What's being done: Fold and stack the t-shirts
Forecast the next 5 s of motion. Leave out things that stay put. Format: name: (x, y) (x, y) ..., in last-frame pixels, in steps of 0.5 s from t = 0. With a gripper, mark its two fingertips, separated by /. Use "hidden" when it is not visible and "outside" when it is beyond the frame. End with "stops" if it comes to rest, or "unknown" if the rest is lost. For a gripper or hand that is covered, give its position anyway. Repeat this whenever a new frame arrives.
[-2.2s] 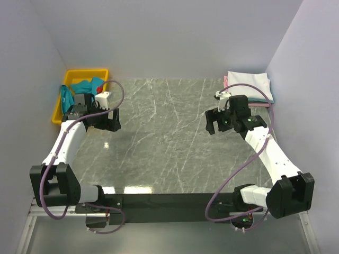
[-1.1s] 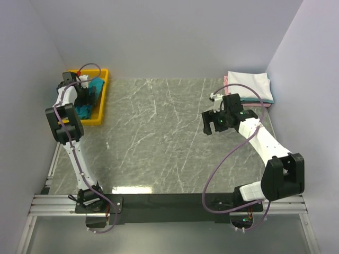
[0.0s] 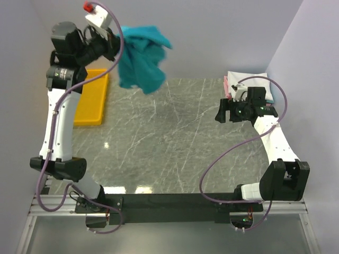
teal t-shirt: (142, 57) (180, 131) (180, 131) (174, 128) (173, 125) (176, 125) (176, 127) (172, 130) (169, 130) (166, 129) (165, 133)
robot's left gripper: (125, 41)/(125, 41) (139, 116)/(149, 123) (148, 144)/(156, 153) (147, 139)/(147, 139) (124, 116)/(130, 120) (137, 139)/(142, 146) (135, 150)/(135, 150) (123, 134)/(123, 134) (120, 135)/(120, 135) (116, 139)/(116, 139) (114, 141)/(114, 141)
robot's right gripper: (215, 118)/(230, 116) (218, 122)/(231, 119) (203, 138)/(213, 133) (211, 137)/(211, 137) (217, 134)/(217, 134) (217, 131)/(217, 131) (218, 139)/(219, 139) (214, 135)/(218, 133) (205, 132)/(205, 132) (214, 118)/(214, 118) (211, 118)/(211, 118)

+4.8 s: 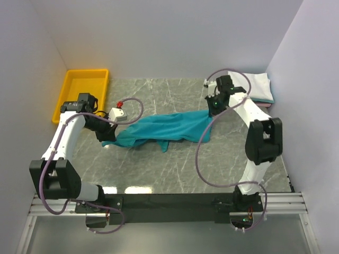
teal t-shirt: (164, 129) (167, 137) (165, 138) (166, 138) (166, 138) (168, 133) (172, 123) (176, 113) (166, 136) (164, 141) (166, 138)
robot's left gripper: (115, 140)/(115, 140) (113, 147)/(113, 147) (116, 142)/(116, 142) (119, 140)/(119, 140) (120, 138)/(120, 138) (120, 138)/(120, 138) (113, 108)/(113, 108) (112, 96)/(112, 96) (122, 163)/(123, 166) (117, 163)/(119, 171) (119, 169)/(119, 170)
robot's right gripper: (210, 115)/(210, 115) (217, 128)/(217, 128) (207, 129)/(208, 129) (212, 125)/(214, 123) (204, 154)/(206, 151) (201, 155)/(203, 152) (215, 113)/(215, 113) (227, 87)/(227, 87) (218, 134)/(218, 134) (218, 138)/(218, 138) (219, 137)/(219, 137)

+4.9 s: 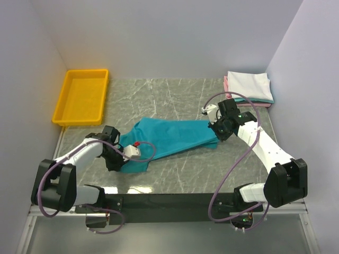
teal t-shirt: (164, 141) (175, 118) (171, 95) (176, 111) (173, 136) (169, 143) (164, 133) (164, 133) (163, 131) stops
robot's left gripper: (119, 169)/(119, 171) (105, 98)/(105, 98) (93, 67)/(93, 67) (76, 91)/(76, 91) (86, 86)/(86, 86) (118, 105)/(118, 105) (114, 91)/(125, 93) (116, 115)/(121, 117) (111, 137)/(115, 139) (106, 128)/(113, 132) (119, 155)/(124, 162)
robot's right gripper: (218, 137)/(218, 137) (227, 97)/(227, 97) (245, 63)/(245, 63) (284, 84)/(284, 84) (250, 77)/(250, 77) (215, 101)/(215, 101) (212, 90)/(219, 86) (213, 122)/(214, 120) (213, 138)/(214, 137) (215, 131)/(217, 129) (216, 156)/(221, 153)

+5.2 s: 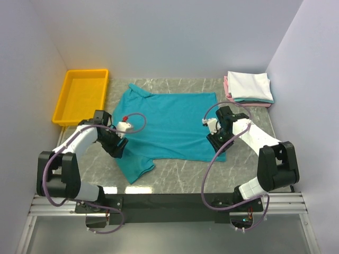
robot's left gripper: (115, 150)/(122, 157) (108, 141)/(116, 146) (105, 143)/(112, 147) (105, 141)/(112, 145) (106, 135)/(114, 139) (106, 135)/(114, 139) (104, 137)/(110, 140) (105, 135)/(112, 139) (118, 147)/(124, 152) (111, 159)/(116, 165) (119, 105)/(127, 111)
robot's right gripper: (217, 155)/(222, 151) (218, 160)/(222, 157) (220, 148)/(220, 148) (219, 153)/(221, 150) (222, 153)/(227, 150) (223, 159)/(223, 159) (230, 162)/(230, 162) (228, 149)/(230, 148) (210, 139)/(212, 139) (212, 147)/(213, 146) (206, 104)/(209, 102)

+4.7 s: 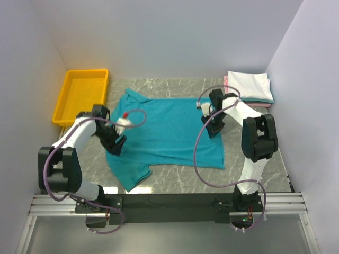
robot's left gripper: (114, 148)/(120, 155) (119, 91)/(129, 95) (122, 86)/(131, 87) (125, 90)/(133, 89) (124, 89)/(133, 88) (127, 89)/(135, 87) (130, 89)/(135, 87) (132, 88)/(136, 87) (126, 87)/(132, 86) (122, 92)/(128, 92) (126, 94)/(127, 94)
robot's right gripper: (210, 137)/(212, 136) (205, 98)/(209, 96) (206, 98)/(212, 95) (208, 97)/(213, 95) (209, 99)/(215, 98) (209, 99)/(214, 98) (211, 99)/(215, 99) stops

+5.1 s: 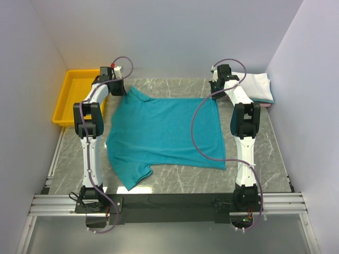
robot's left gripper: (127, 94)/(127, 94) (128, 93)/(128, 93) (127, 89)/(127, 89) (126, 87)/(126, 87) (127, 91)/(127, 91) (127, 91)/(127, 91) (127, 90)/(127, 90) (127, 90)/(127, 90) (122, 87)/(122, 87) (122, 91)/(122, 91) (123, 91)/(123, 91)
robot's right gripper: (213, 98)/(213, 98) (213, 97)/(213, 97) (216, 93)/(216, 93) (216, 90)/(216, 90) (212, 89)/(219, 88) (212, 94)/(218, 93) (215, 93)/(215, 93) (217, 88)/(217, 88) (224, 83)/(224, 83) (211, 88)/(217, 88) (205, 90)/(211, 90)

